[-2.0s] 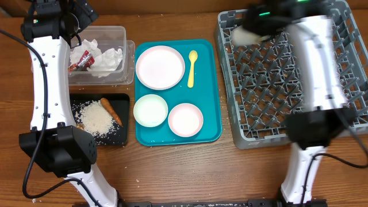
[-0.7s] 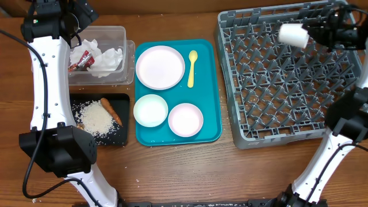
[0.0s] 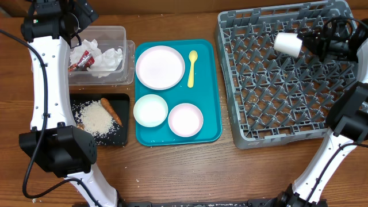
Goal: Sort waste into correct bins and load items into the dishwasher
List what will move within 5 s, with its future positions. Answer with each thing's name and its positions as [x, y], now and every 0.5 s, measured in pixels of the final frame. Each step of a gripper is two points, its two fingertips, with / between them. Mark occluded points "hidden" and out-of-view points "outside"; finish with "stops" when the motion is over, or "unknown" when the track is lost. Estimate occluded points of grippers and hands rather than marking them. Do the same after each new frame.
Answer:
white cup: [288, 44] [295, 48] [298, 46] [289, 45] [294, 48] [298, 52] [299, 57] stops
robot's right gripper: [298, 37]/[298, 37] [306, 42]/[306, 42] [311, 40]/[311, 40] [296, 37]/[296, 37] [305, 41]/[305, 42] [321, 49]/[321, 52] [343, 28]/[350, 44] [298, 28]/[298, 28] [303, 41]/[303, 41] [302, 46]/[302, 46] [318, 48]/[318, 48]

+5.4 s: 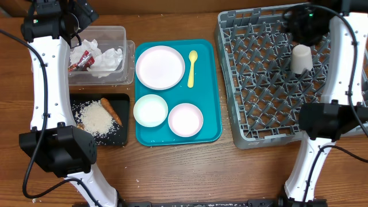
robot's right gripper: [278, 31]/[290, 38] [187, 56]/[214, 57] [183, 87]/[211, 83] [169, 111]/[196, 102] [174, 128]/[185, 124] [169, 136]/[179, 130] [168, 136]/[178, 130] [160, 133]/[174, 129] [160, 134]/[175, 130] [164, 130]/[177, 125] [171, 132]/[172, 132]

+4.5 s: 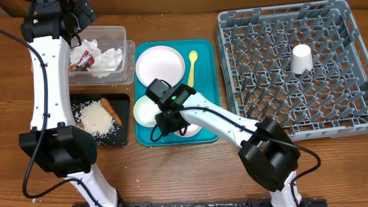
pink bowl: [186, 120] [187, 124] [189, 116] [254, 46] [260, 40] [266, 51] [271, 58] [277, 68] [282, 77] stops
robot's right gripper: [164, 130]/[177, 125] [171, 132]/[172, 132] [175, 117]/[175, 117] [249, 37]/[249, 37] [266, 35]/[266, 35] [272, 43]/[272, 43] [277, 49]/[277, 49] [290, 52]/[291, 55] [314, 42]/[324, 56] [207, 54]/[231, 57] [167, 97]/[182, 94]

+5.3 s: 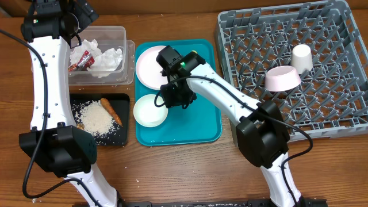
white bowl: [151, 110] [151, 110] [151, 110] [151, 110] hidden hidden [230, 47] [282, 47] [321, 61] [317, 73] [321, 80]
robot's right gripper: [167, 106]/[177, 104] [166, 111]/[178, 106] [147, 126]/[158, 114] [144, 132]/[155, 119] [144, 137]/[154, 123] [153, 127]/[153, 127] [196, 61]/[196, 61] [326, 34]/[326, 34] [328, 54]/[328, 54] [329, 66]/[329, 67] [348, 68]/[348, 84]

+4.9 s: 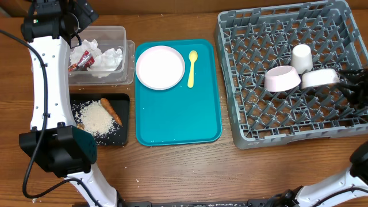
white bowl: [320, 79] [323, 87] stops
pink plate: [160, 68] [160, 68] [160, 68] [160, 68] [160, 68] [160, 68] [160, 68] [152, 78] [179, 41] [249, 18] [265, 23]
robot's right gripper: [340, 71]/[339, 83] [318, 29]/[329, 44] [175, 53]/[199, 53] [153, 80]/[174, 71] [170, 72]/[189, 74] [172, 75]/[187, 78] [171, 81]/[182, 83] [176, 84]/[177, 84] [201, 46]/[201, 46] [289, 12]/[289, 12] [294, 20]/[294, 20]

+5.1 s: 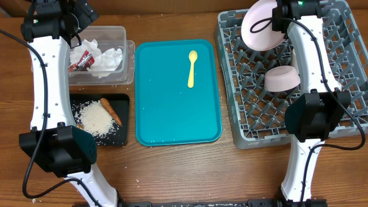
pink plate: [265, 25] [257, 25] [251, 34] stops
yellow spoon: [192, 68] [192, 68] [192, 68] [192, 68] [192, 68] [192, 68] [192, 68] [196, 67] [202, 65] [225, 33] [238, 34]
robot's right gripper: [294, 21]/[294, 21] [281, 20]/[282, 20] [259, 21]/[290, 18] [213, 26]/[235, 26] [179, 62]/[199, 62] [182, 66]/[201, 67] [189, 67]/[201, 68] [186, 72]/[192, 72] [202, 66]/[204, 66] [232, 24]/[234, 24] [237, 36]/[242, 35]

